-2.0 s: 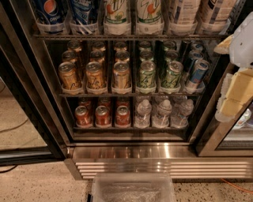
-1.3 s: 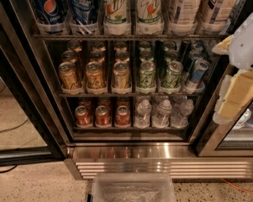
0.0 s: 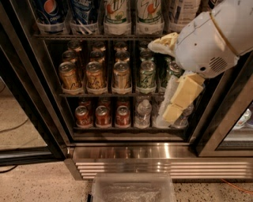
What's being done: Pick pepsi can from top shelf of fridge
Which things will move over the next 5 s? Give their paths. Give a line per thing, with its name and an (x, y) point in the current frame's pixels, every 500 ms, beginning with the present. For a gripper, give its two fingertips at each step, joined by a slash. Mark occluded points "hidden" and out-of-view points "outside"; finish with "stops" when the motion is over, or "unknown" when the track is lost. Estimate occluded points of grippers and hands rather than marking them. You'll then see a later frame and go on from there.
robot gripper: (159, 125)/(148, 46) (143, 125)/(134, 42) (132, 127)/(128, 40) (101, 128)/(119, 40) (80, 115)/(117, 35) (76, 101)/(119, 30) (71, 91)/(117, 19) (66, 85)/(114, 10) (62, 87)/(108, 15) (55, 87)/(101, 19) (48, 81)/(98, 16)

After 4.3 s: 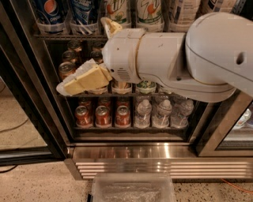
robot gripper: (57, 89)/(102, 19) (50, 83)/(99, 17) (43, 76)/(96, 15) (37, 70)/(94, 13) (36, 65)/(96, 11) (34, 60)/(98, 10) (32, 59)/(96, 12) (36, 53)/(100, 8) (42, 49)/(103, 6) (42, 47)/(100, 3) (41, 45)/(97, 0)

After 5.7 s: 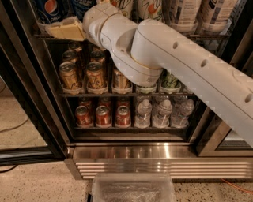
blue Pepsi can: (84, 13) (84, 13) (83, 11) (82, 11) (81, 10) (81, 8) (80, 4) (79, 1) (79, 0) (78, 14) (75, 36)
robot gripper: (46, 28)/(101, 0) (54, 16)/(100, 0) (65, 11)/(98, 0) (65, 11)/(97, 0) (65, 11)/(96, 0) (65, 10)/(96, 0) (65, 7)/(96, 0) (59, 2)/(91, 0) (61, 0)/(92, 0) (60, 14)/(84, 4) (60, 48)/(81, 17)

